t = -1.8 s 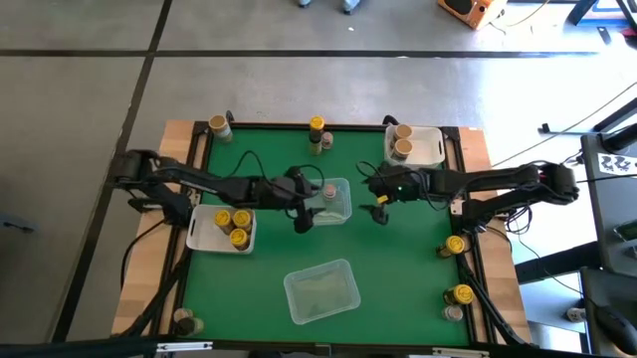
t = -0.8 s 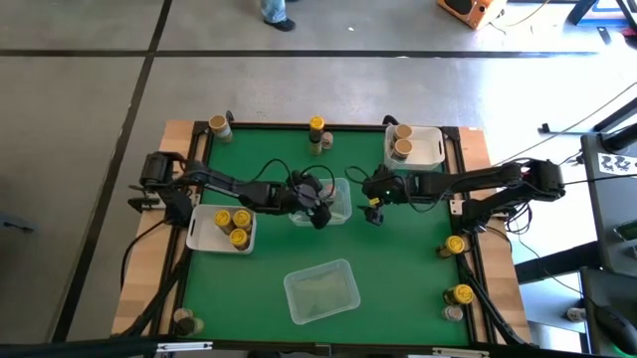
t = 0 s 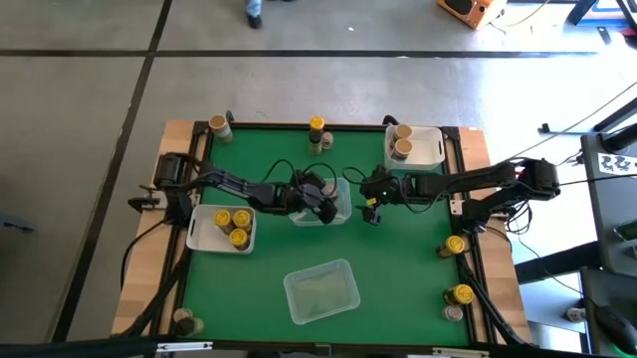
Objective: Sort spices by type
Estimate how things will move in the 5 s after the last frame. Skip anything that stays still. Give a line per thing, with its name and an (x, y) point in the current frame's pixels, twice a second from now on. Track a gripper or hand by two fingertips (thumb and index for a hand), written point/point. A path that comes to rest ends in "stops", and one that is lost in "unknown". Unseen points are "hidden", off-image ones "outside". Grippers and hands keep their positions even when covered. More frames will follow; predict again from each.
small pink spice jar: (329, 193) (328, 186) (328, 182) (328, 181) (328, 183) (327, 185) (323, 184) (312, 201) (312, 228) (321, 273) (332, 282)
clear plastic container: (320, 202) (317, 195) (316, 190) stops
robot's left gripper: (325, 184)/(338, 197) (324, 178)/(337, 190) (325, 173)/(338, 185) (329, 173)/(335, 179) (330, 179)/(336, 186) (328, 180)/(334, 188) (326, 176)/(332, 184) (315, 193)/(319, 204) (316, 220)/(317, 232) (327, 267)/(327, 279) (340, 280)/(340, 292)
robot's right gripper: (355, 206)/(362, 185) (345, 208)/(351, 187) (339, 213)/(344, 191) (341, 214)/(345, 192) (341, 214)/(345, 192) (342, 214)/(346, 193) (342, 214)/(347, 193) (353, 213)/(358, 191) (359, 211)/(364, 189) (356, 212)/(361, 190) (356, 216)/(361, 194)

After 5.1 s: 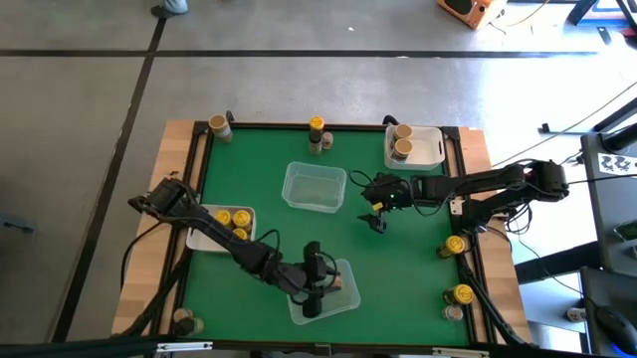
small pink spice jar: (334, 282) (336, 279) (336, 282) (336, 283) (336, 283) (336, 283) (331, 279) (324, 274) stops
clear plastic container: (321, 291) (323, 292) (324, 297) (324, 299) (324, 299) (323, 298) (315, 293) (306, 285) (303, 282) stops
hand on the right: outside outside outside outside outside (367, 355)/(381, 340) (356, 349)/(366, 310) (352, 351)/(361, 307) (352, 349)/(362, 312) (359, 349)/(368, 320) (368, 353)/(375, 328)
robot's left gripper: (340, 276)/(340, 288) (340, 273)/(341, 285) (337, 271)/(337, 289) (320, 256)/(321, 275) (299, 214)/(303, 231) (293, 180)/(300, 195) (293, 176)/(299, 191) stops
robot's right gripper: (357, 217)/(361, 195) (355, 216)/(359, 194) (355, 216)/(359, 194) (353, 215)/(357, 193) (343, 186)/(351, 163) (331, 140)/(341, 120) (327, 142)/(335, 125) (324, 144)/(331, 126) (322, 142)/(327, 128) (327, 136)/(329, 129) (331, 143)/(333, 134)

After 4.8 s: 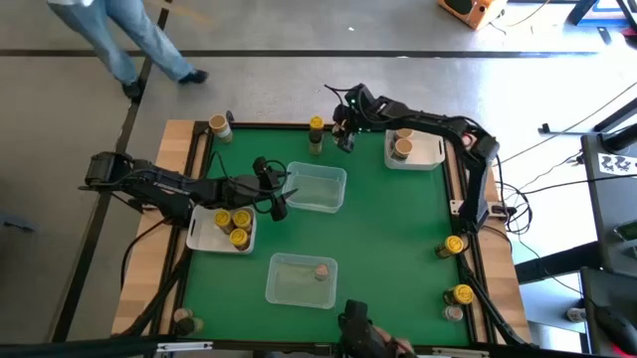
small pink spice jar: (337, 132) (326, 176) (315, 220) (307, 256) hidden hidden hidden hidden (309, 266) stops
hand on the right: (368, 353)/(375, 328) outside outside outside outside outside outside outside outside outside (387, 354)/(400, 332)
robot's left gripper: (292, 174)/(298, 189) (291, 177)/(296, 193) (282, 181)/(287, 197) (280, 182)/(286, 198) (280, 184)/(286, 199) (280, 185)/(286, 201) (280, 185)/(285, 201) (282, 191)/(286, 207) (283, 186)/(288, 203) (283, 178)/(289, 194) (287, 148)/(297, 161)
robot's right gripper: (332, 135)/(334, 127) (322, 165)/(323, 155) (311, 227)/(308, 216) (301, 274)/(296, 262) (304, 276)/(300, 265) (304, 272)/(300, 259) (312, 270)/(306, 250) (346, 249)/(341, 229) (357, 201)/(361, 182) (341, 143)/(349, 128) (348, 128)/(357, 115)

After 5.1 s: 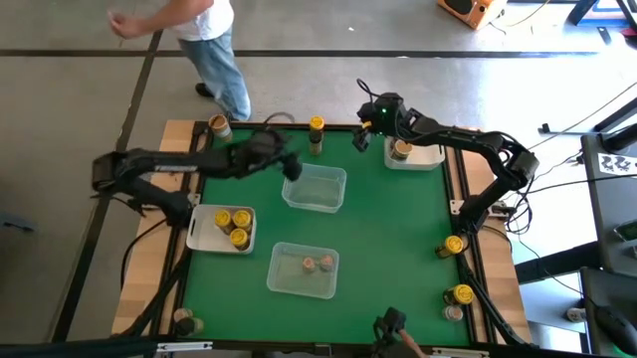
yellow-lidded spice jar: (317, 130) (317, 130) (317, 130) (318, 129) (320, 127) (320, 122) (318, 111) (282, 135) (247, 188) (239, 204) (230, 220)
hand on the left: outside (280, 354)/(261, 342) (294, 343)/(271, 326) (299, 347)/(275, 328) (305, 350)/(280, 329) (304, 353)/(280, 333) (293, 354)/(273, 341) outside outside outside outside
hand on the right: (388, 353)/(401, 330) (389, 353)/(403, 329) (390, 353)/(405, 330) (389, 353)/(404, 331) (389, 353)/(403, 331) (388, 353)/(402, 332) (386, 354)/(400, 333) (385, 354)/(399, 335) (377, 356)/(390, 345) stops
robot's left gripper: (291, 138)/(302, 150) (311, 105)/(325, 115) (313, 108)/(329, 116) (310, 113)/(326, 121) (314, 124)/(329, 132) (319, 122)/(329, 128) (318, 105)/(328, 114) (286, 128)/(296, 140) (247, 183)/(258, 195) (227, 232)/(238, 243) (217, 228)/(230, 237)
robot's right gripper: (348, 129)/(357, 115) (349, 128)/(358, 114) (351, 131)/(360, 117) (351, 130)/(360, 116) (351, 131)/(359, 117) (350, 131)/(359, 117) (349, 133)/(358, 119) (349, 132)/(357, 119) (342, 141)/(350, 128) stops

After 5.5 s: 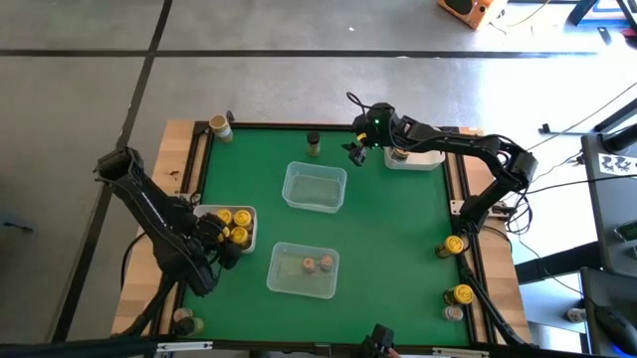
black-lidded spice jar: (190, 326) (190, 326) (190, 326) hidden hidden hidden hidden hidden hidden (262, 251) hidden
robot's left gripper: (219, 227)/(232, 237) (214, 229)/(229, 243) (245, 243)/(255, 261) (214, 304)/(224, 319) (177, 325)/(192, 337) (172, 326)/(187, 337) (176, 323)/(189, 336) (182, 320)/(191, 335) (204, 306)/(211, 318) (250, 245)/(257, 258) (270, 197)/(277, 209)
robot's right gripper: (342, 146)/(349, 132) (342, 146)/(349, 132) (342, 145)/(349, 131) (340, 142)/(347, 128) (337, 137)/(345, 124) (336, 136)/(344, 123) (336, 136)/(344, 123) (336, 136)/(344, 123) (337, 137)/(344, 123) (332, 148)/(337, 132) (330, 159)/(334, 142)

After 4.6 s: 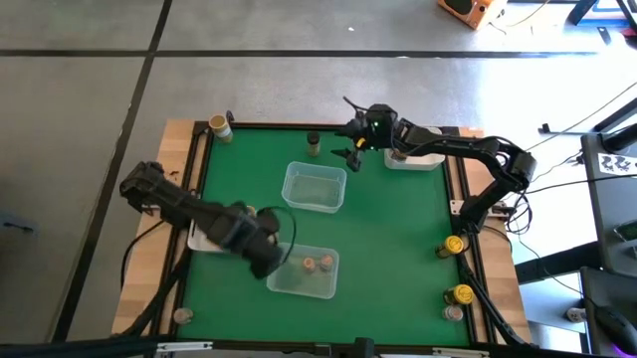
black-lidded spice jar: (271, 240) hidden hidden hidden (302, 176) stops
black-lidded spice jar: (313, 144) (313, 144) (313, 144) (313, 144) (313, 144) (313, 144) (313, 144) (321, 145) (332, 147) (342, 148) (352, 154)
hand on the right: outside outside outside outside outside outside (350, 356)/(361, 349) (355, 355)/(362, 344) (362, 353)/(364, 337) (368, 351)/(365, 330) (382, 352)/(376, 331)
robot's left gripper: (255, 236)/(262, 249) (276, 189)/(282, 201) (292, 167)/(299, 177) (295, 173)/(301, 183) (296, 166)/(305, 182) (292, 160)/(299, 177) (285, 155)/(294, 171) stops
robot's right gripper: (330, 151)/(334, 136) (332, 158)/(336, 141) (339, 154)/(346, 139) (337, 154)/(344, 139) (337, 154)/(344, 138) (337, 154)/(343, 138) (324, 147)/(332, 132) (308, 137)/(317, 123) (310, 145)/(317, 132) (326, 144)/(332, 129) (363, 156)/(363, 140)

